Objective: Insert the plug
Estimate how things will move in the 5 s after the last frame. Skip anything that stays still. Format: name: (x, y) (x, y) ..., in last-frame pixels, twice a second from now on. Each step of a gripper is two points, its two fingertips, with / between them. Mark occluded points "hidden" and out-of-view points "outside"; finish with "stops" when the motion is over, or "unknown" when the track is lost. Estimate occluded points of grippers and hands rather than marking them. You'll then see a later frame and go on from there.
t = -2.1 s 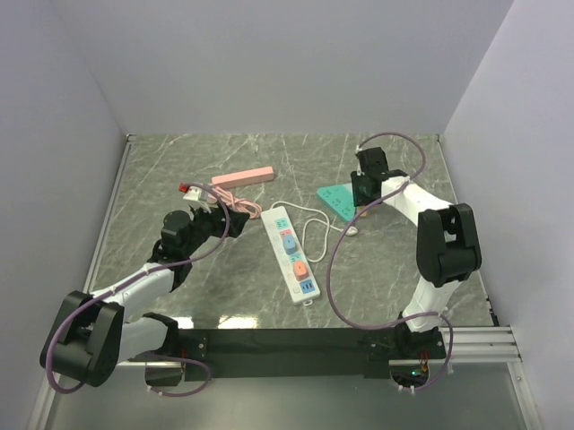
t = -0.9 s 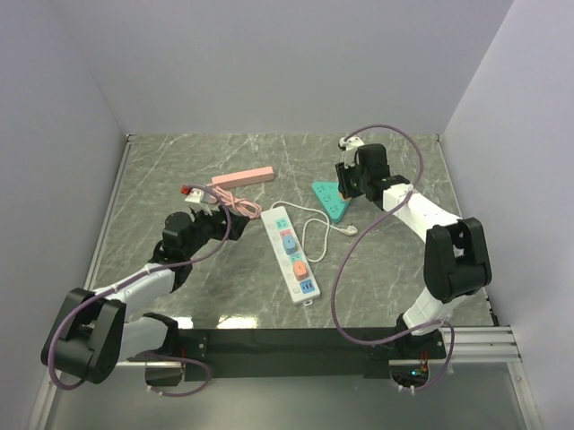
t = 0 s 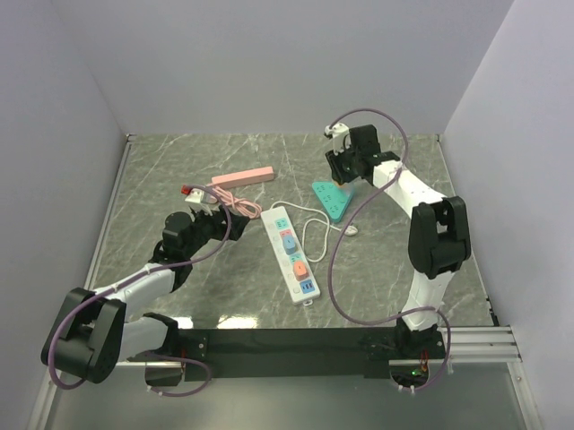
yellow plug: (339, 182) (343, 181) (341, 185) (339, 185) (339, 185) (339, 184) (340, 184) (340, 186) (340, 188) (346, 175) (327, 172)
robot's left gripper: (228, 213)/(248, 217) (229, 213)/(249, 217) (229, 210)/(249, 215) (229, 210)/(249, 215) (265, 221)/(276, 228) (270, 205)/(285, 219) (262, 198)/(278, 212) (261, 195)/(277, 208) (253, 190)/(271, 202) (254, 192)/(272, 200) (245, 153)/(267, 157)
robot's right gripper: (334, 177)/(341, 173) (337, 177)/(344, 172) (336, 180)/(342, 176) (334, 179)/(341, 175) (334, 180)/(341, 176) (334, 178)/(341, 174) (335, 178)/(342, 174) (335, 178)/(341, 173) (334, 180)/(341, 176) (342, 164)/(349, 160) (321, 165)/(328, 161)

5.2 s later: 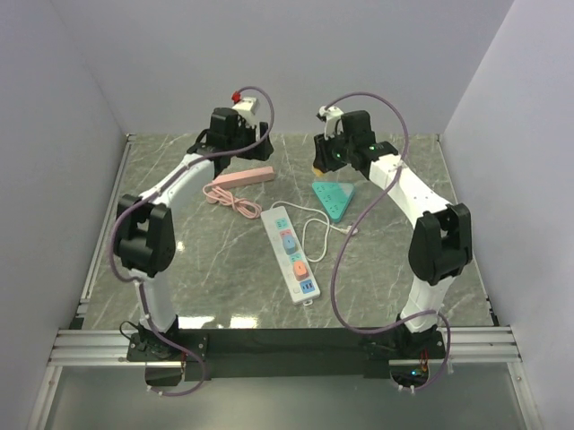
yellow plug: (318, 170) (290, 186) (280, 194) (282, 205) (280, 215) (288, 216) (310, 196) (310, 195) (310, 187) (310, 176) (306, 169)
teal triangular socket block: (334, 197) (334, 197) (334, 197) (334, 197) (334, 197) (334, 197) (334, 197) (334, 197) (338, 191) (343, 183) (346, 178)
white power strip with blue and orange plugs: (291, 254) (291, 254) (291, 254) (291, 254) (291, 254) (291, 254) (291, 254) (291, 254) (292, 240) (295, 223) (296, 212)
robot's left gripper: (252, 146)/(272, 150) (256, 174)/(274, 176) (253, 187)/(271, 184) (249, 209)/(268, 202) (248, 222)/(267, 214) (257, 229)/(276, 221) (266, 235)/(286, 229) (280, 243)/(295, 240) (285, 241)/(295, 240) (290, 213)/(299, 211) (278, 202)/(299, 194)
robot's right gripper: (314, 165)/(322, 161) (280, 177)/(287, 173) (277, 189)/(285, 185) (275, 196)/(283, 193) (276, 210)/(284, 207) (281, 211)/(289, 209) (308, 188)/(317, 187) (308, 190)/(317, 189) (306, 186)/(314, 186) (314, 182)/(322, 182) (301, 150)/(309, 150)

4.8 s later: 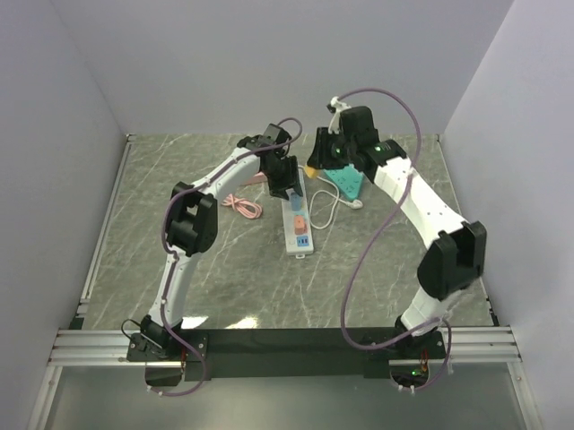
yellow plug: (310, 170) (300, 168) (296, 177) (299, 182) (312, 175) (344, 159) (357, 167) (356, 175) (351, 178) (335, 173) (316, 167)
robot's left gripper: (289, 199)/(302, 195) (255, 177)/(276, 167) (246, 180)/(267, 170) (241, 180)/(261, 170) (239, 172)/(259, 162) (239, 168)/(259, 158) (235, 186)/(256, 177) (233, 189)/(254, 179) (226, 173)/(248, 163) (218, 192)/(240, 184) (286, 164)/(306, 163)
robot's right gripper: (309, 162)/(317, 162) (296, 162)/(305, 162) (291, 166)/(298, 166) (295, 185)/(303, 185) (296, 169)/(304, 168) (342, 150)/(351, 149) (352, 161)/(360, 158) (354, 170)/(361, 166) (341, 181)/(347, 177) (330, 168)/(336, 165) (309, 152)/(316, 150)

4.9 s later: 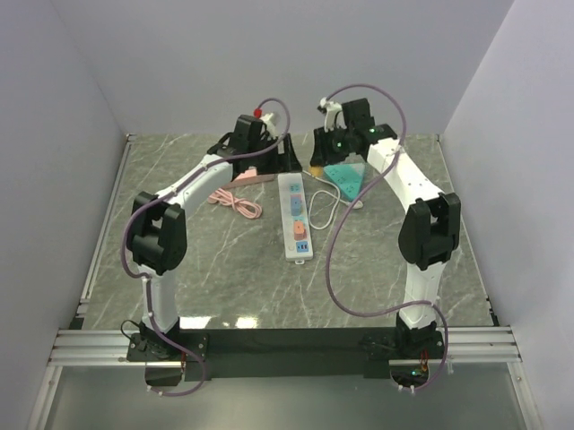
yellow plug: (317, 169) (315, 160) (315, 156) (316, 158) (315, 160) (315, 162) (314, 169) (310, 176) (314, 179) (317, 179) (318, 171)
robot's left gripper: (279, 170)/(300, 168) (289, 153)/(309, 157) (291, 154)/(309, 162) (300, 153)/(317, 162) (306, 158)/(320, 167) (310, 167)/(319, 172) (308, 172)/(316, 180) (309, 178)/(315, 187) (312, 181)/(318, 190) (310, 186)/(317, 195) (299, 175)/(315, 190)
robot's right gripper: (311, 162)/(318, 160) (308, 142)/(315, 143) (311, 154)/(317, 156) (309, 154)/(315, 157) (305, 159)/(311, 162) (305, 160)/(310, 162) (309, 165)/(318, 170) (316, 164)/(326, 171) (306, 173)/(315, 178) (307, 181)/(312, 184) (314, 162)/(320, 164)

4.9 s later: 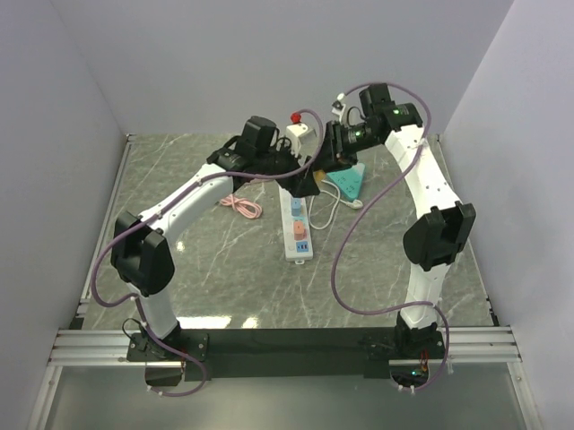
yellow plug: (318, 175) (315, 160) (294, 168) (299, 173) (296, 186) (296, 189) (296, 189) (327, 167) (356, 170) (370, 170) (353, 180)
robot's left gripper: (305, 176)/(319, 191) (264, 186)/(282, 194) (250, 177)/(271, 177) (242, 174)/(263, 172) (235, 172)/(255, 167) (229, 166)/(250, 159) (232, 175)/(252, 168) (236, 172)/(254, 165) (239, 172)/(257, 165) (241, 194)/(259, 187) (246, 192)/(262, 188)
robot's right gripper: (312, 170)/(317, 172) (312, 155)/(319, 157) (291, 162)/(299, 162) (297, 172)/(305, 171) (292, 182)/(300, 180) (292, 185)/(299, 183) (293, 188)/(300, 186) (309, 155)/(316, 155) (352, 167)/(359, 164) (365, 167)/(372, 164) (346, 178)/(352, 174)

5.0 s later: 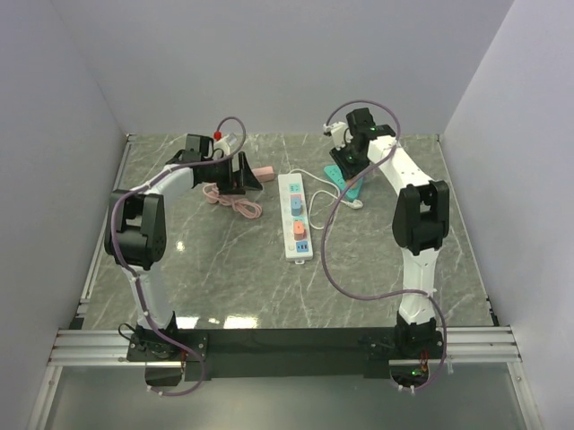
robot's left gripper: (246, 192)/(262, 188) (244, 202)/(260, 197) (245, 201)/(261, 197) (245, 203)/(261, 198) (245, 204)/(261, 200) (245, 204)/(261, 200) (245, 205)/(261, 200) (245, 203)/(261, 198) (245, 202)/(261, 197) (245, 194)/(261, 189) (244, 192)/(261, 187)
robot's right gripper: (346, 179)/(352, 175) (352, 177)/(358, 172) (350, 181)/(356, 176) (350, 181)/(356, 176) (351, 180)/(356, 175) (351, 180)/(357, 175) (352, 182)/(358, 178) (352, 183)/(358, 179) (353, 184)/(360, 180) (353, 184)/(360, 180) (345, 193)/(363, 185)

